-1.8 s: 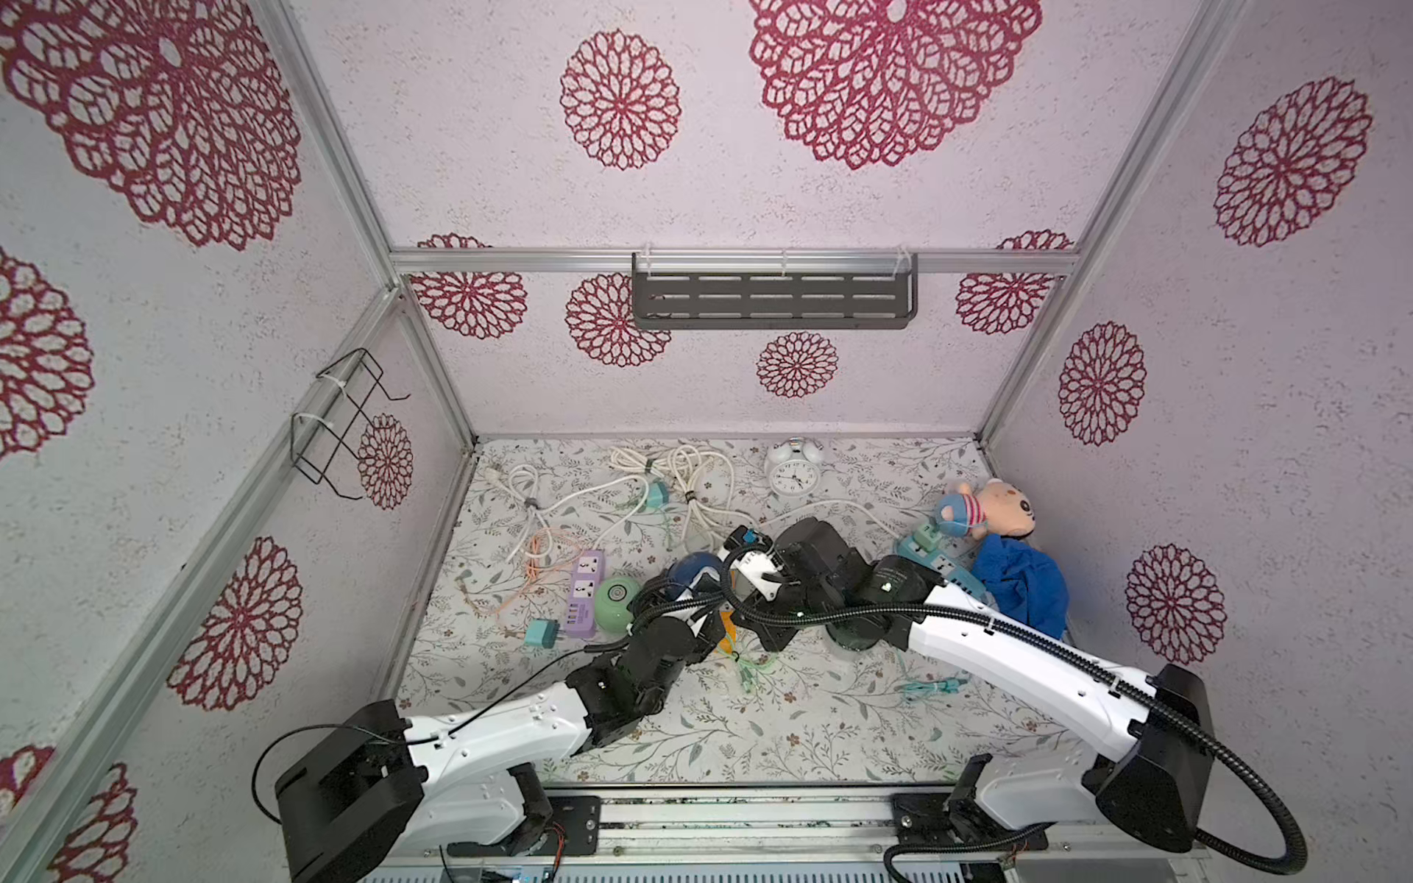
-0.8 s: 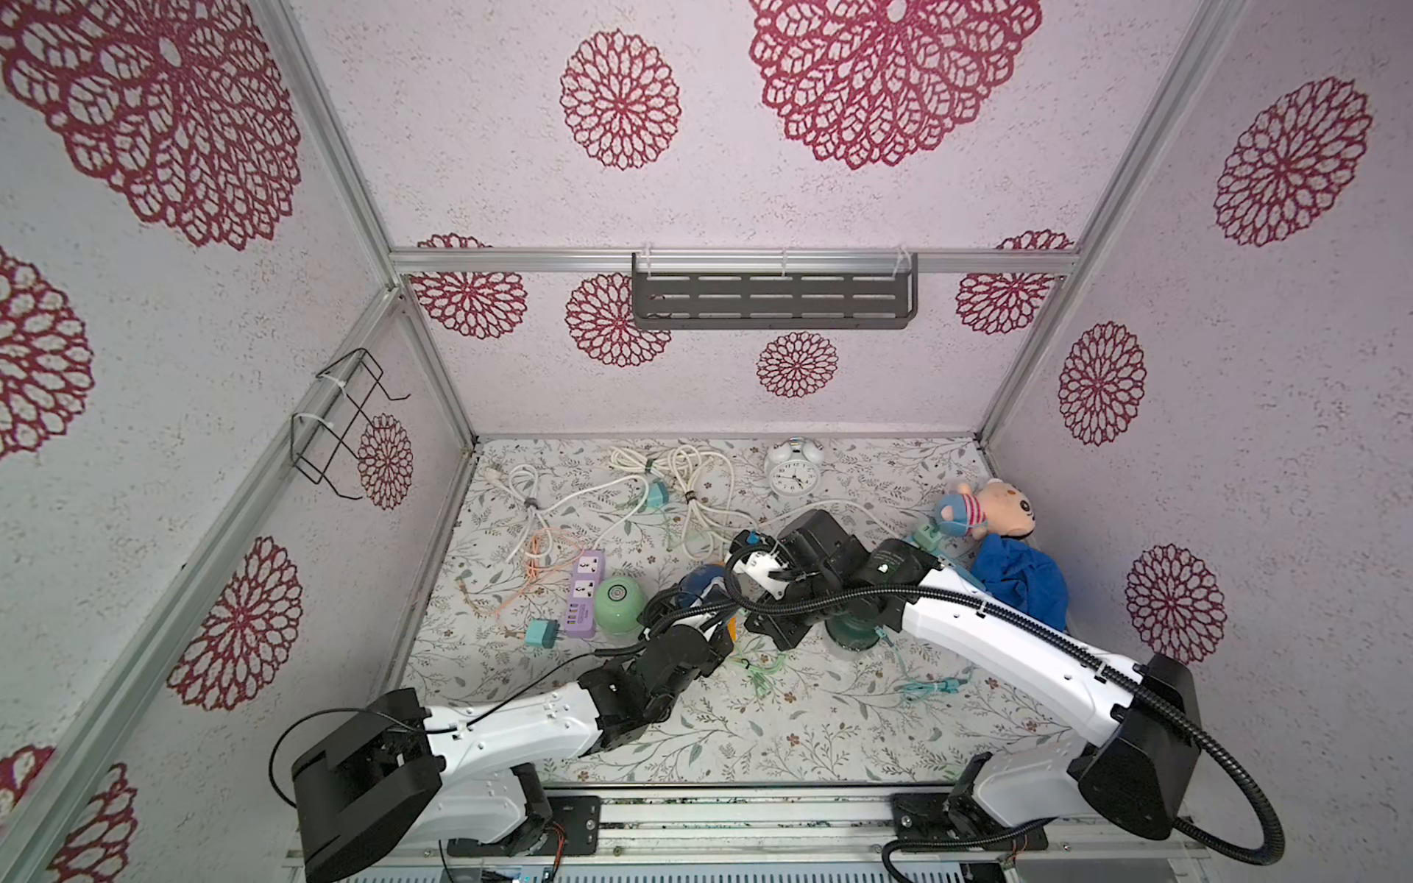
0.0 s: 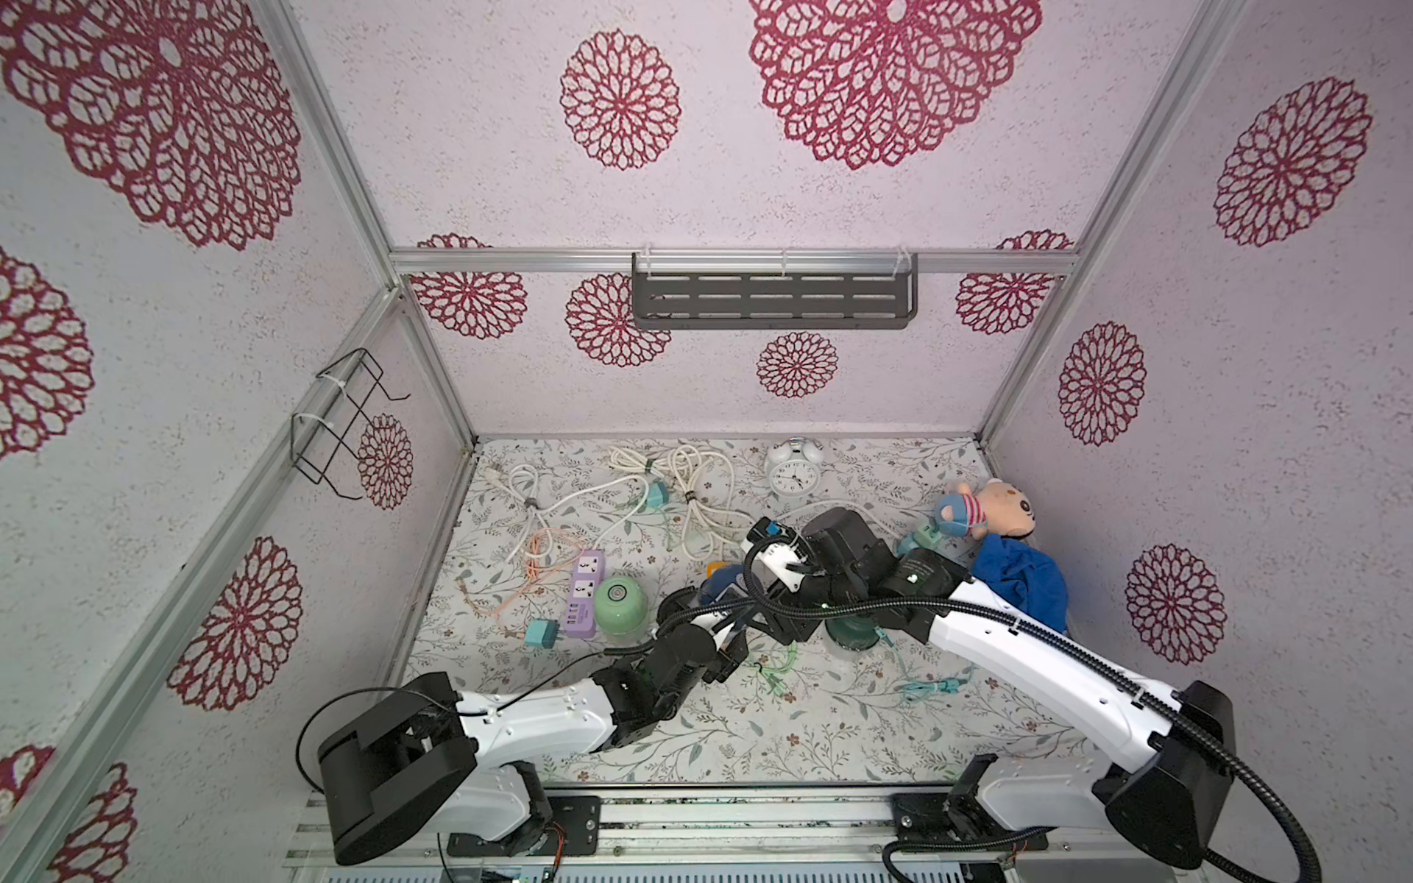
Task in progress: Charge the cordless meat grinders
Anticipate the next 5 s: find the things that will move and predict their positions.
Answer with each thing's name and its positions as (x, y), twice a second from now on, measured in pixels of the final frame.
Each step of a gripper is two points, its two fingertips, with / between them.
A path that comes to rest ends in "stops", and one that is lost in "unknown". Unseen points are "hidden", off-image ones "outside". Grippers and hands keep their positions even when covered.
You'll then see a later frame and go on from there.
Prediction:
dark blue meat grinder: (724, 589) (759, 554) (808, 541) (830, 550) (852, 558) (874, 567) (874, 567) (874, 567) (873, 564) (857, 549) (821, 526)
robot's left gripper: (697, 592)/(740, 627) (730, 555)/(774, 582) (786, 538)/(827, 560) (802, 538)/(843, 558) (783, 557)/(828, 578) (764, 576)/(810, 601) (764, 517)/(818, 539) (808, 477)/(857, 506) (840, 493)/(886, 514) (795, 524)/(842, 541) (786, 539)/(837, 566)
robot's right gripper: (746, 620)/(770, 594) (822, 586)/(866, 563) (853, 584)/(902, 568) (855, 584)/(904, 568) (855, 583)/(904, 567) (845, 574)/(894, 559) (875, 539)/(921, 548) (913, 570)/(924, 577) (897, 604)/(904, 610) (879, 563)/(889, 571) (834, 528)/(854, 540)

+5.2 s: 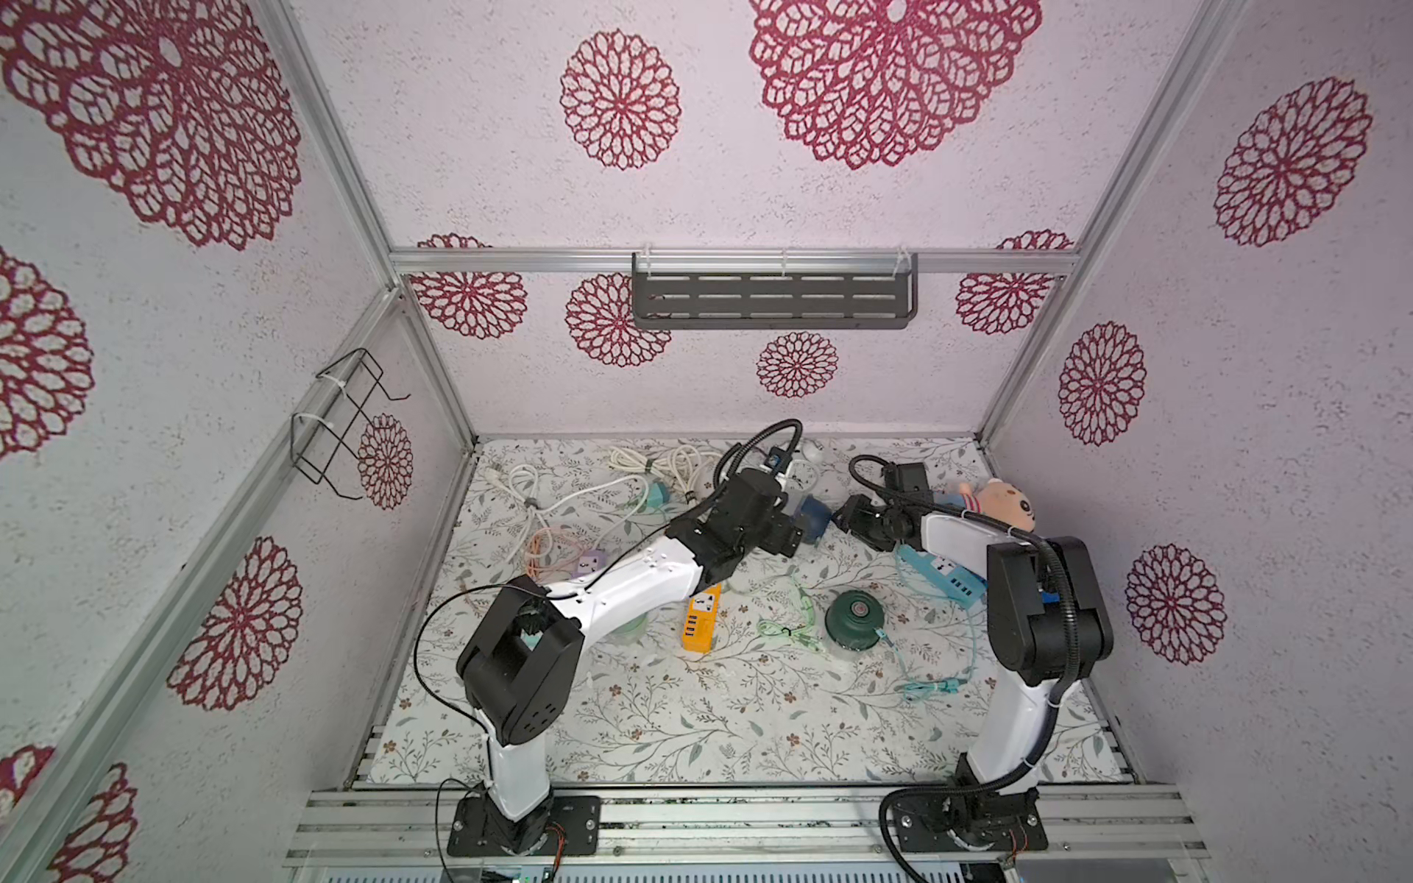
dark blue meat grinder: (806, 517) (790, 512) (777, 514) (777, 519) (782, 523) (795, 526) (808, 529) (821, 532) (819, 534) stops
robot's left gripper: (750, 492)/(801, 517) (731, 486)/(770, 521) (745, 498)/(774, 537) (747, 502)/(775, 540) (750, 515)/(775, 554) (751, 524)/(777, 560) (771, 511)/(804, 550) (787, 512)/(821, 555) stops
robot's right gripper: (833, 516)/(854, 529) (813, 498)/(834, 509) (795, 496)/(818, 506) (795, 504)/(821, 515) (807, 511)/(834, 524) (829, 507)/(854, 526) (822, 478)/(848, 506) (810, 493)/(837, 519) (817, 503)/(845, 528) (814, 505)/(841, 531) (807, 508)/(828, 536)

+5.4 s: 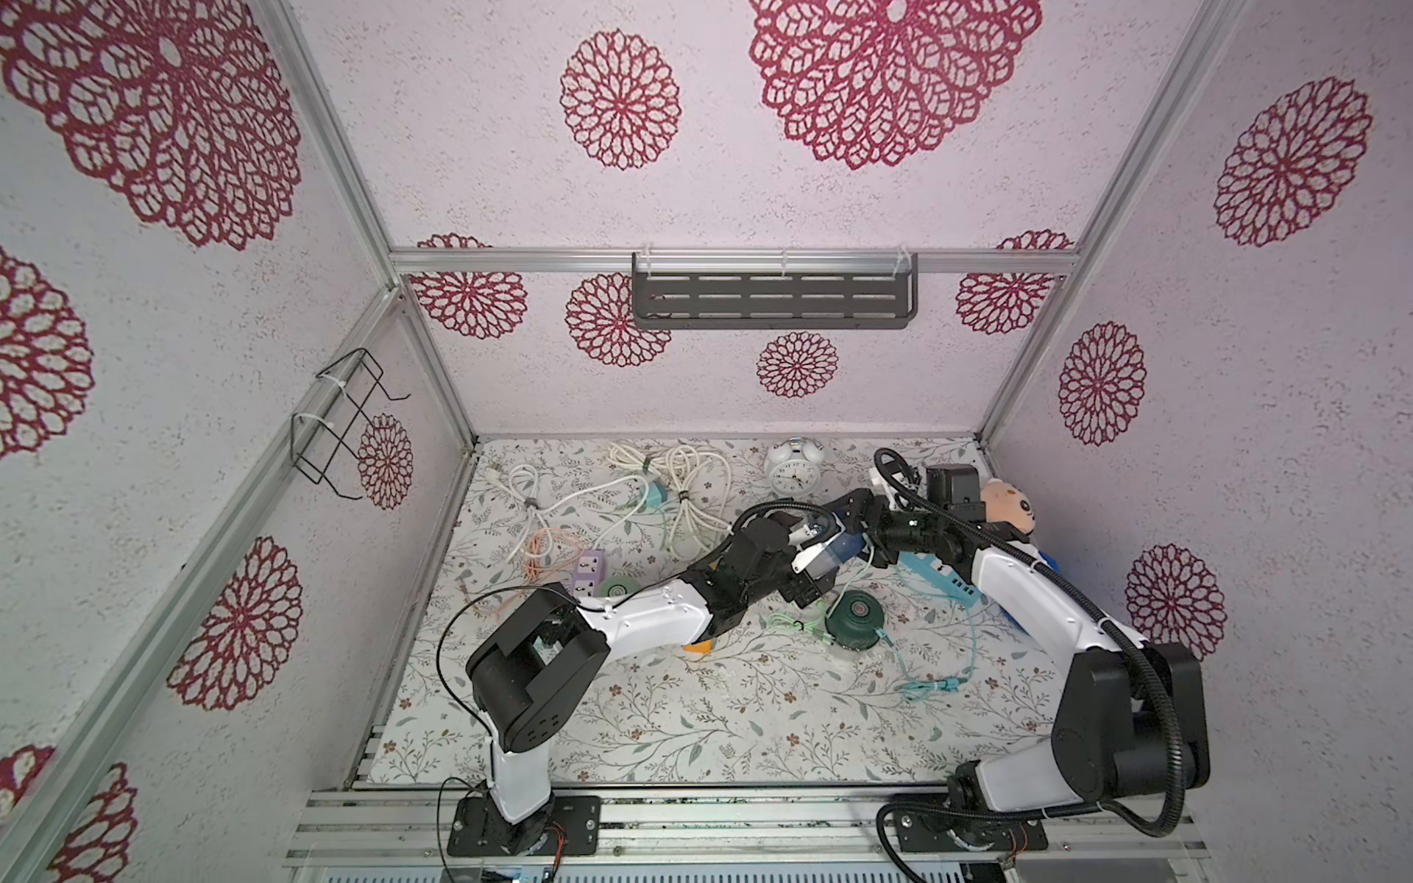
robot's left gripper: (799, 520)/(834, 566) (783, 514)/(824, 557) (700, 531)/(755, 559) (607, 532)/(667, 532) (608, 524)/(644, 525) (656, 483)/(682, 485) (606, 484)/(640, 480) (597, 495)/(637, 489) (613, 491)/(658, 495) (633, 477)/(674, 484) (635, 489)/(670, 495)
robot's right gripper: (814, 514)/(834, 540) (815, 505)/(842, 526) (834, 526)/(876, 542) (833, 528)/(879, 535) (832, 520)/(882, 528) (845, 486)/(897, 494) (858, 507)/(913, 515) (852, 515)/(905, 523) (852, 517)/(905, 525) (829, 526)/(876, 533) (819, 529)/(866, 536)

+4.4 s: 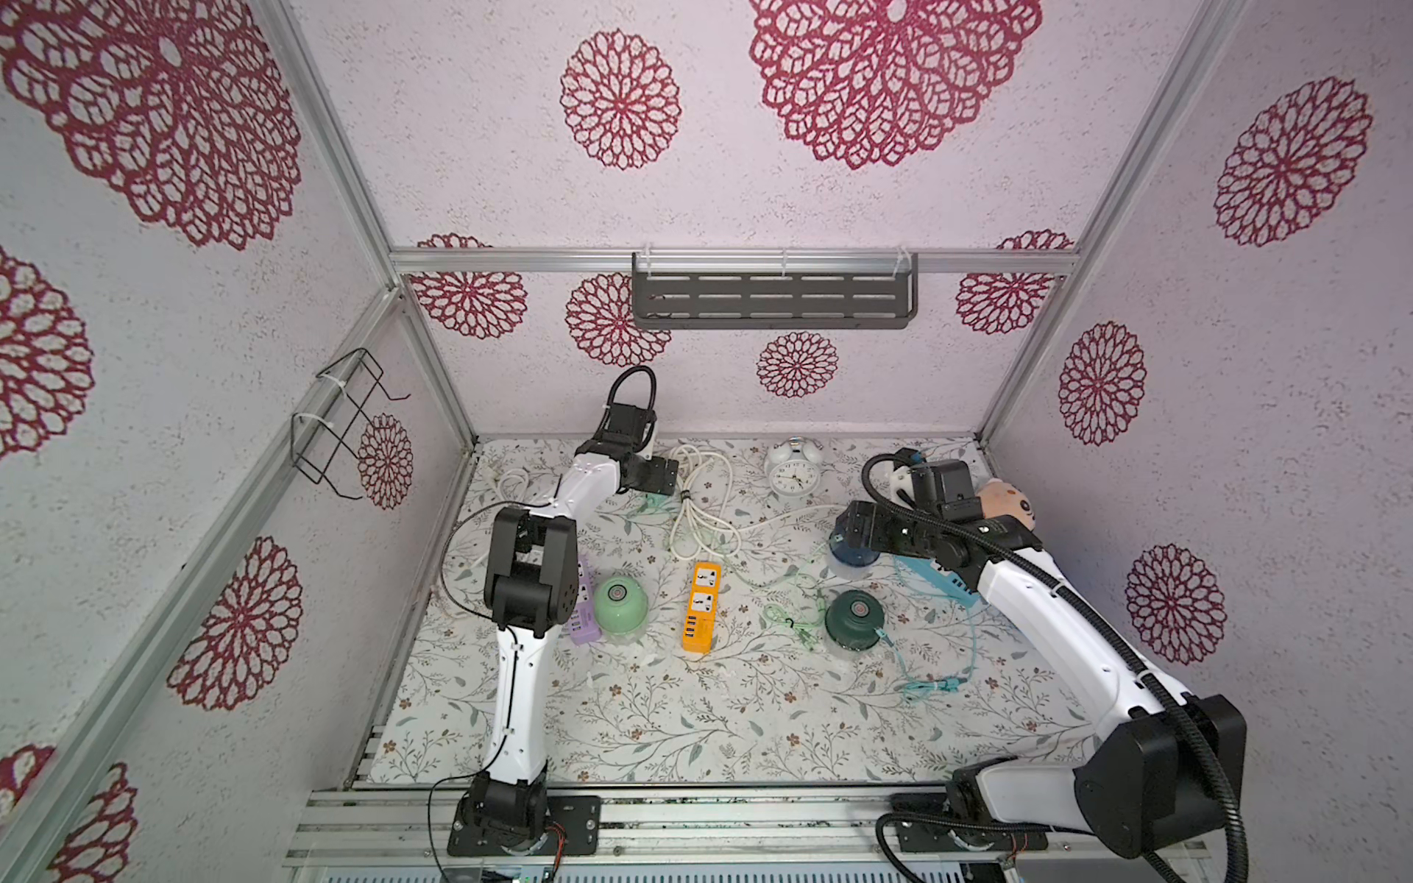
teal charger plug: (654, 497) hidden hidden hidden (691, 452) (738, 484) (769, 509) (773, 514) (771, 513) (766, 514) (786, 506)
robot's left gripper: (630, 473)/(674, 480) (634, 491)/(670, 498) (642, 495)/(668, 501) (642, 504)/(663, 508) (696, 469)/(720, 472) (748, 509)/(773, 516) (761, 521)/(785, 530) (767, 524)/(790, 533) (767, 523)/(791, 532) (752, 520)/(804, 539) (708, 487)/(733, 484)
robot's right gripper: (837, 523)/(885, 530) (820, 529)/(867, 535) (818, 530)/(865, 536) (813, 531)/(859, 536) (801, 511)/(843, 522) (785, 508)/(813, 521) (782, 512)/(803, 523) (778, 508)/(791, 515) (778, 505)/(786, 511) (776, 504)/(784, 508) (793, 493)/(798, 498)

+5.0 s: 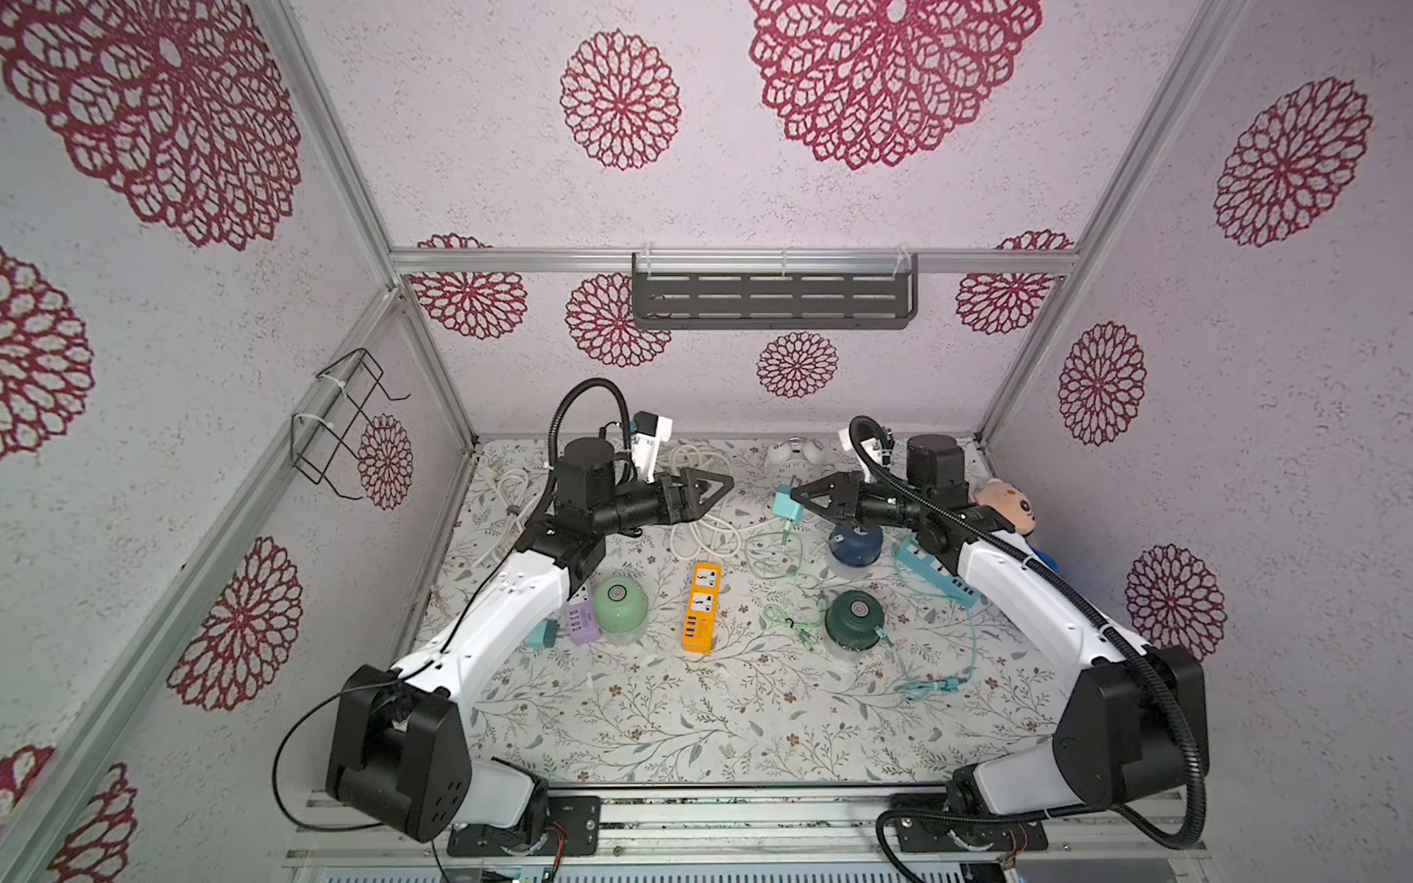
teal charger plug: (786, 506) (775, 503) (768, 501) (766, 501) (771, 501) (748, 446) (737, 417) (732, 407) (725, 411) (737, 417) (802, 466)
robot's left gripper: (708, 487)/(733, 484) (749, 490)/(760, 481) (765, 490)/(771, 484) (766, 491)/(771, 485) (767, 488)/(771, 483) (737, 450)/(740, 445) (715, 407)/(718, 403) (716, 410)/(719, 406) (716, 415)/(718, 412) (723, 425)/(729, 416) (696, 506)/(747, 484)
robot's right gripper: (793, 493)/(798, 498) (782, 489)/(785, 494) (776, 484)/(779, 489) (773, 486)/(776, 491) (771, 483)/(778, 491) (773, 454)/(780, 465) (747, 431)/(740, 440) (738, 421)/(732, 425) (729, 411)/(726, 415) (727, 415)/(726, 417) (797, 455)/(807, 458)

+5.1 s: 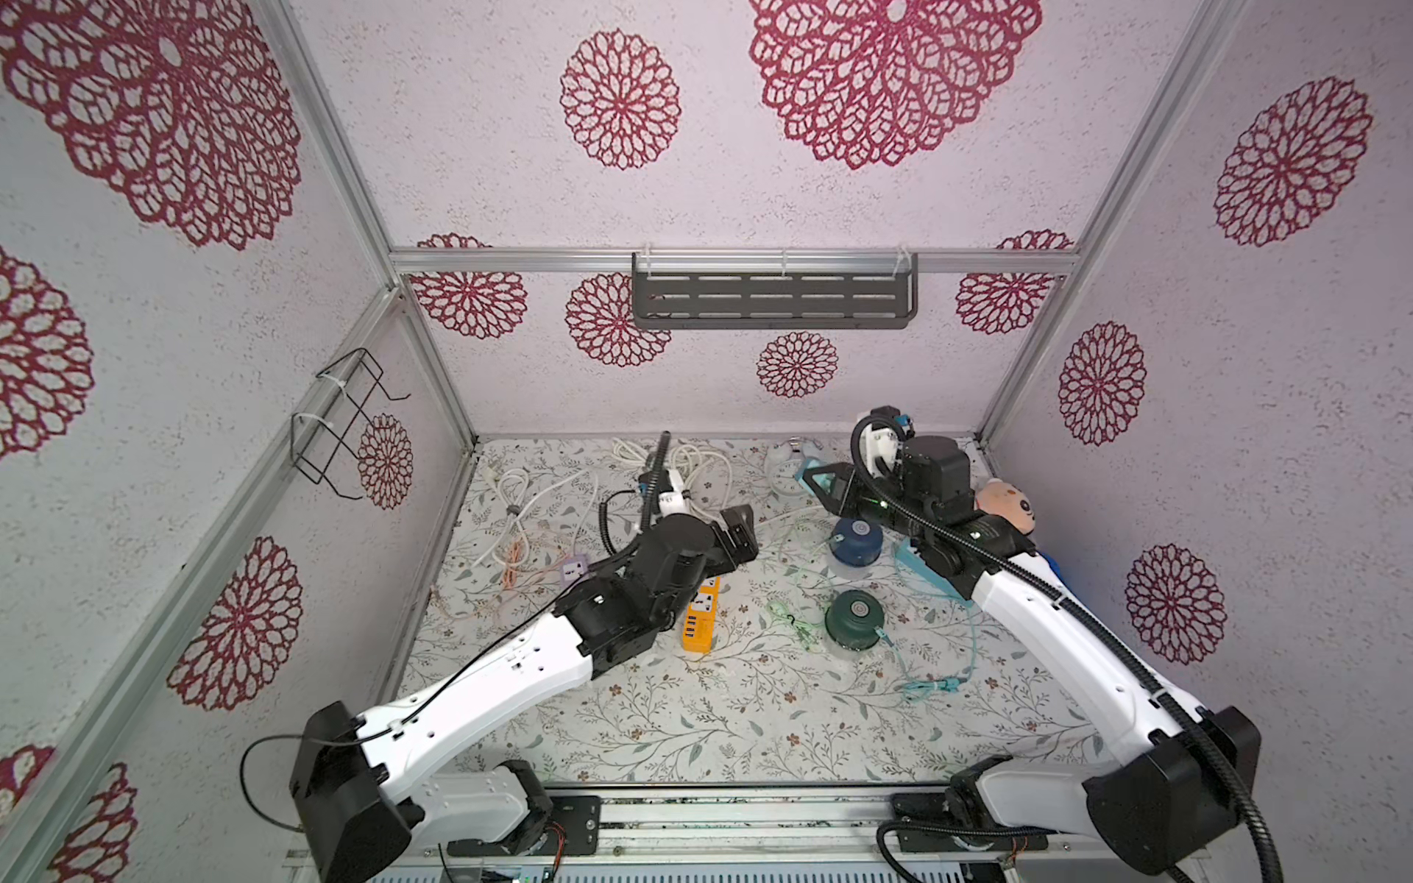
teal charger plug: (810, 472) (835, 561) hidden hidden hidden (751, 561) stops
white charging cable: (746, 517) (742, 521) (734, 522) (727, 522) (719, 523) stops
orange power strip: (702, 605) (702, 605) (720, 603) (739, 602) (755, 600) stops
robot's left gripper: (693, 529)/(749, 509) (678, 619)/(734, 610) (686, 631)/(739, 620) (739, 617)/(789, 607) (656, 590)/(716, 580) (633, 617)/(693, 607) (631, 623)/(690, 612) stops
robot's right gripper: (806, 474)/(818, 476) (827, 566)/(841, 568) (829, 568)/(844, 569) (817, 555)/(831, 555) (764, 578)/(778, 574) (752, 570)/(764, 564) stops

